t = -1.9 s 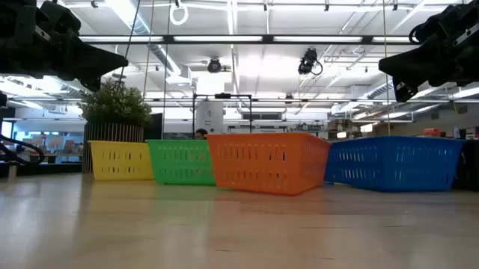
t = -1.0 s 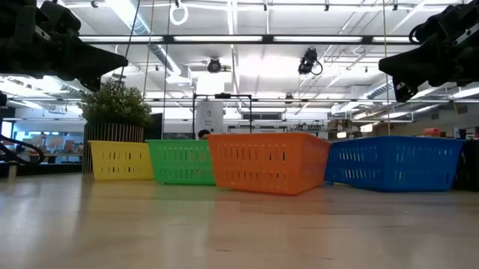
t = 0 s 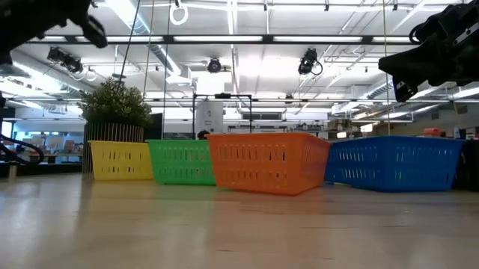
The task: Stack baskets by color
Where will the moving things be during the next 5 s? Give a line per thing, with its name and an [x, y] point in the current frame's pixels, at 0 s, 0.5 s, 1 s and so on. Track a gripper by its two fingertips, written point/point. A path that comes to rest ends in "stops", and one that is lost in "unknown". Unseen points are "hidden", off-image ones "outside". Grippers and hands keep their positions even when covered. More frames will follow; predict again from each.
green plastic basket: [185, 162] [185, 162] [185, 162] [185, 162] [184, 162] [182, 162] [183, 161] [165, 158] [71, 160] [16, 161] [18, 160]
yellow plastic basket: [124, 160] [124, 160] [124, 160] [124, 160] [124, 160] [124, 160] [124, 160] [120, 160] [108, 160] [101, 160] [101, 160]
robot's left gripper: outside [191, 44]/[190, 42] [189, 112]/[184, 111] [216, 96]/[214, 94] [198, 125]/[194, 125] [193, 145]/[188, 146] [186, 151]/[179, 150] [177, 145]/[176, 145] outside outside outside

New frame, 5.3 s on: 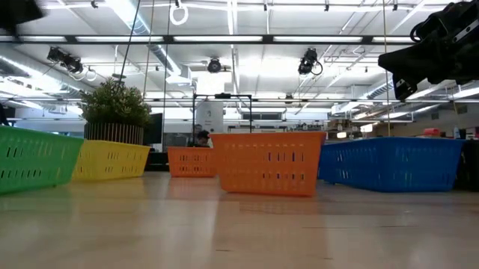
yellow plastic basket: [101, 160] [101, 160] [101, 160] [102, 159] [104, 154] [103, 156] [102, 158] [112, 142] [136, 98] [124, 113] [113, 145]
robot's left gripper: [41, 31]/[21, 7] [140, 102]/[144, 98] [109, 119]/[105, 119] [107, 145]/[111, 148] [121, 141]/[122, 141] [115, 110]/[115, 110] [108, 142]/[103, 148] [102, 142]/[101, 143] [185, 10]/[185, 9] [166, 70]/[166, 69] [151, 128]/[148, 129]

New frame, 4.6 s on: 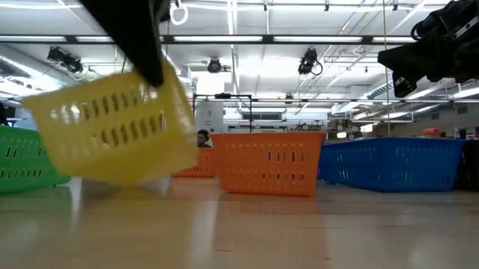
yellow plastic basket: [117, 124] [112, 150] [111, 161] [111, 161] [111, 161] [111, 161] [111, 161] [111, 161] [114, 161] [122, 161] [120, 161]
robot's left gripper: [159, 95]/[158, 94] [151, 127]/[145, 128] [11, 35]/outside outside outside outside outside [82, 69]/[48, 53] [125, 139]/[108, 144] [116, 154]/[114, 155] [109, 142]/[100, 145]

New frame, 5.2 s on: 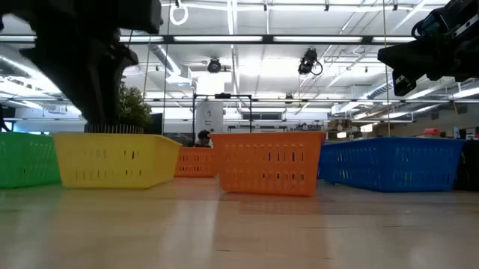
orange plastic basket: [267, 163] [267, 163] [267, 163] [269, 161] [273, 156] [268, 163] [268, 163] [261, 162] [232, 162] [219, 162] [218, 162]
robot's left gripper: [114, 120]/[101, 121] [205, 33]/[206, 19] [278, 93]/[277, 87] [267, 132]/[261, 130] [262, 145]/[261, 145] [270, 121]/[270, 121] [268, 139]/[260, 140] [259, 155]/[258, 155] [226, 158]/[226, 158] [217, 148]/[216, 149] [216, 82]/[217, 76]
robot's right gripper: [379, 53]/[377, 56] [379, 53]/[377, 55] [379, 52]/[377, 54] [381, 27]/[379, 30] [402, 12]/[400, 14] [403, 64]/[402, 65] [438, 39]/[437, 40] outside outside outside outside

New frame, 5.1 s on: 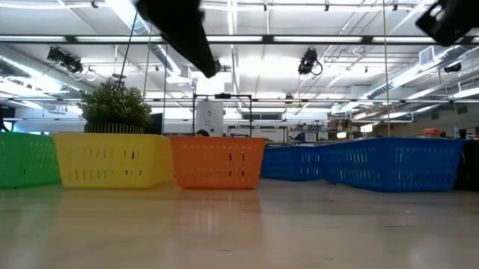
blue plastic basket: [391, 164] [391, 164] [390, 164] [374, 129] [331, 133] [314, 152] [320, 163] stops
black plastic basket: [458, 165] [458, 165] [458, 165] [458, 165] [458, 165] [458, 165] [458, 165] [458, 165] [455, 153] [449, 124] [437, 130]
green plastic basket: hidden hidden hidden [389, 164] [389, 164] [389, 164] [389, 164] [389, 164] [381, 164] [362, 163] [358, 163]
yellow plastic basket: hidden hidden hidden [335, 162] [335, 162] [335, 162] hidden hidden hidden [295, 152] hidden
robot's left gripper: [212, 74]/[212, 71] [210, 63]/[212, 59] outside outside outside outside outside outside outside stops
robot's right gripper: [444, 37]/[443, 38] [447, 132]/[423, 132] [426, 173]/[412, 170] [389, 69]/[388, 70] [325, 139]/[325, 139] [310, 145]/[306, 145] [352, 99]/[337, 101] [447, 119]/[443, 123] [445, 166]/[445, 162] outside outside

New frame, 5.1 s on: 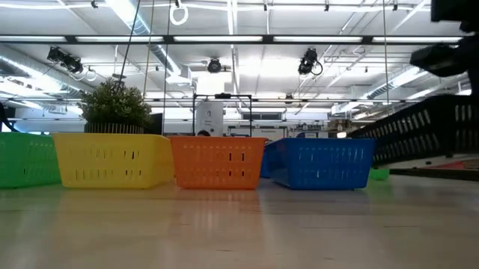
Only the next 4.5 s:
black plastic basket: [434, 133] [431, 146] [428, 159] [427, 164] [427, 164] [427, 164] [427, 164] [427, 164] hidden hidden
green plastic basket: [358, 163] hidden hidden hidden hidden hidden [378, 89] [427, 77] [400, 132] [382, 146]
robot's right gripper: outside [459, 141]/[454, 141] [466, 125]/[445, 125] [371, 103]/[366, 102] [359, 150]/[355, 148] [355, 151]/[354, 150] [378, 52]/[377, 53] outside outside outside

